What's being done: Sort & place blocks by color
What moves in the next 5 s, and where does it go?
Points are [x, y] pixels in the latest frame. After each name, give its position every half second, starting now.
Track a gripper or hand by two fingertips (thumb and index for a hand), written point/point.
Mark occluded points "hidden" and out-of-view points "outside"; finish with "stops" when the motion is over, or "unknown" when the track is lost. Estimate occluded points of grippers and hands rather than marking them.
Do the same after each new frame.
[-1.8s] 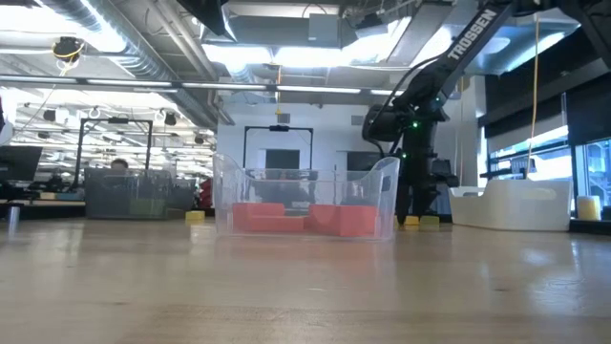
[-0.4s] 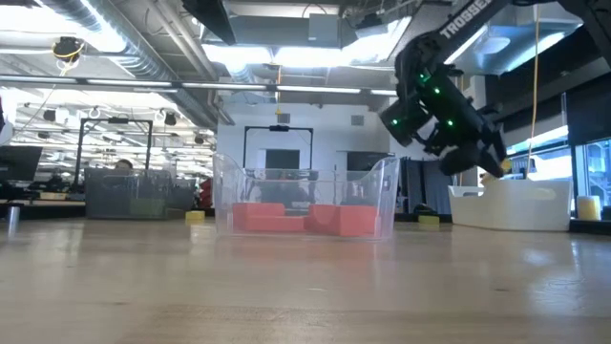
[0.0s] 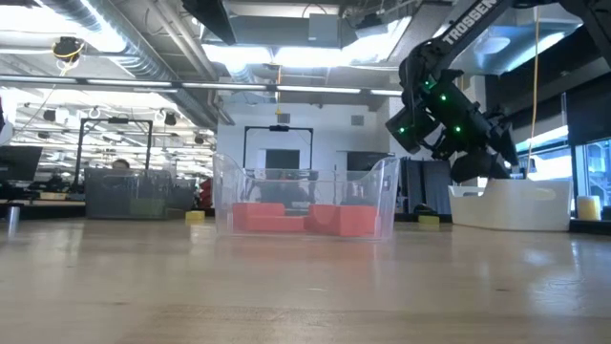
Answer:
green block: hidden hidden hidden hidden hidden hidden hidden [197, 136] [164, 146] hidden hidden
robot's left gripper: [233, 42]/[227, 34] [236, 50]/[236, 46] [225, 100]/[235, 99] [238, 150]/[247, 151] [232, 197]/[237, 199] [231, 210]/[236, 212] [228, 210]/[230, 212] [214, 150]/[219, 152] [166, 147]/[172, 149] [153, 165]/[161, 169] [216, 169]/[224, 168]
robot's right gripper: [510, 183]/[516, 164] [496, 172]/[505, 152] [462, 124]/[481, 116] [447, 110]/[466, 108] [448, 110]/[466, 109] [444, 109]/[462, 108] [441, 108]/[459, 108] [429, 101]/[437, 108] [410, 83]/[413, 98] stops

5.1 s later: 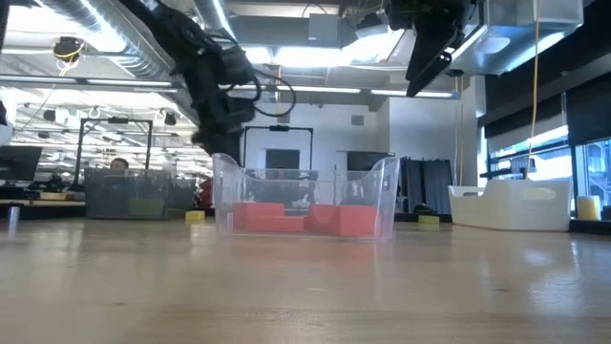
green block: hidden hidden hidden hidden hidden hidden [156, 154] [141, 194] [135, 204] stops
robot's left gripper: [229, 171]/[237, 169] [262, 191]/[270, 191] [265, 200]/[274, 201] [267, 214]/[275, 216] [265, 216]/[271, 217] [232, 171]/[238, 172] [151, 154]/[158, 157] [142, 181]/[151, 186] [186, 154]/[197, 156] [284, 141]/[284, 142] [314, 178]/[311, 179]

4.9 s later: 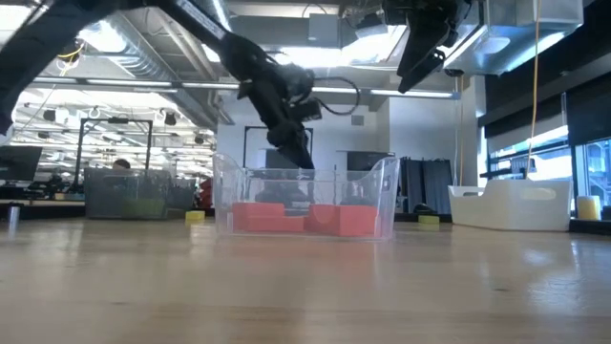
hand on the left: outside outside [114, 75]/[89, 46] [133, 114]/[105, 85] outside outside outside outside outside outside outside
robot's left gripper: [313, 170]/[312, 170] [315, 185]/[310, 186] [315, 200]/[311, 201] [319, 203]/[314, 205] [318, 204]/[313, 206] [302, 176]/[299, 173] [280, 110]/[277, 102] [270, 93]/[268, 84] stops
robot's right gripper: [400, 78]/[401, 93] [399, 77]/[400, 93] [393, 74]/[393, 89] [393, 74]/[393, 89] [393, 74]/[393, 89] [374, 83]/[385, 95] [343, 147]/[354, 156] [320, 188]/[331, 191] [321, 190]/[333, 194] [324, 182]/[324, 182] [330, 165]/[330, 165]

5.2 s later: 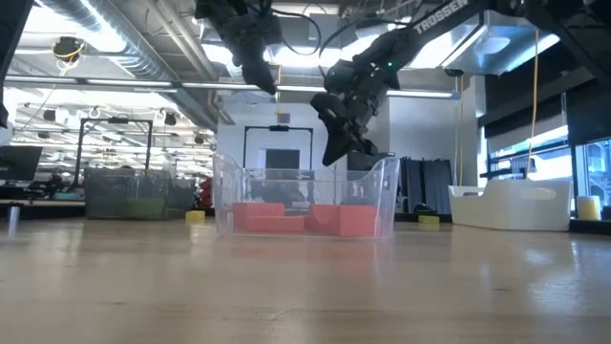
robot's left gripper: [275, 91]/[273, 83] [273, 95]/[276, 86] [271, 97]/[276, 88] [271, 97]/[276, 88] [271, 97]/[276, 88] [271, 97]/[276, 88] [271, 97]/[276, 88] [265, 102]/[269, 95] [284, 138]/[285, 132] [303, 200]/[305, 197] [301, 208]/[304, 207]
robot's right gripper: [325, 163]/[325, 163] [323, 186]/[323, 186] [328, 215]/[328, 215] [311, 209]/[311, 209] [329, 210]/[329, 210] [334, 214]/[334, 214] [317, 218]/[317, 218] [324, 162]/[324, 162] [344, 59]/[344, 60] [361, 26]/[361, 26] [365, 32]/[365, 32]

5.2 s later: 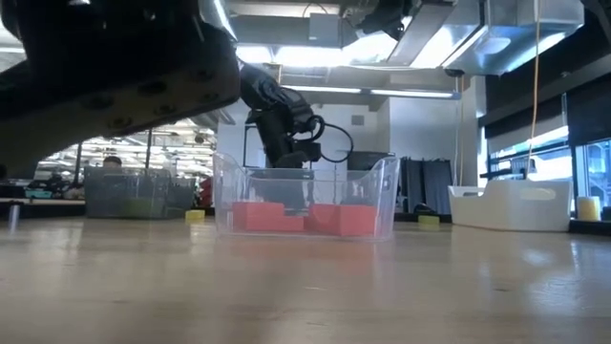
hand on the left: outside outside outside outside [162, 119]/[101, 36] [105, 158]/[57, 84] outside outside outside outside outside
robot's left gripper: [300, 208]/[303, 207] [300, 211]/[302, 208] [309, 193]/[304, 191] [305, 200]/[294, 203] [312, 206]/[301, 209] [304, 216]/[295, 218] [296, 204]/[292, 204] [290, 119]/[289, 115] [271, 87]/[270, 84] stops
robot's right gripper: [365, 32]/[365, 32] [366, 33]/[366, 33] [366, 33]/[366, 33] [366, 33]/[366, 33] [366, 33]/[366, 33] [366, 33]/[366, 34] [368, 40]/[368, 40] [357, 73]/[357, 73] [339, 96]/[341, 100] [324, 144]/[324, 150] [313, 187]/[316, 193]

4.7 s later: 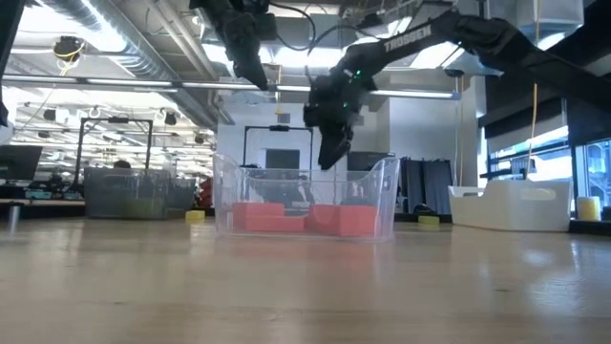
robot's left gripper: [266, 88]/[266, 84] [266, 88]/[266, 84] [266, 88]/[266, 84] [266, 88]/[266, 84] [267, 88]/[267, 84] [266, 89]/[267, 85] [266, 89]/[267, 85] [266, 89]/[267, 85] [253, 106]/[254, 103] [270, 126]/[269, 125] [291, 146]/[290, 146]
robot's right gripper: [320, 163]/[323, 170] [315, 203]/[318, 204] [311, 208]/[314, 208] [332, 205]/[332, 205] [318, 204]/[318, 204] [316, 212]/[316, 212] [332, 213]/[332, 213] [309, 207]/[309, 207] [331, 180]/[331, 180] [341, 99]/[341, 99] [361, 55]/[361, 55]

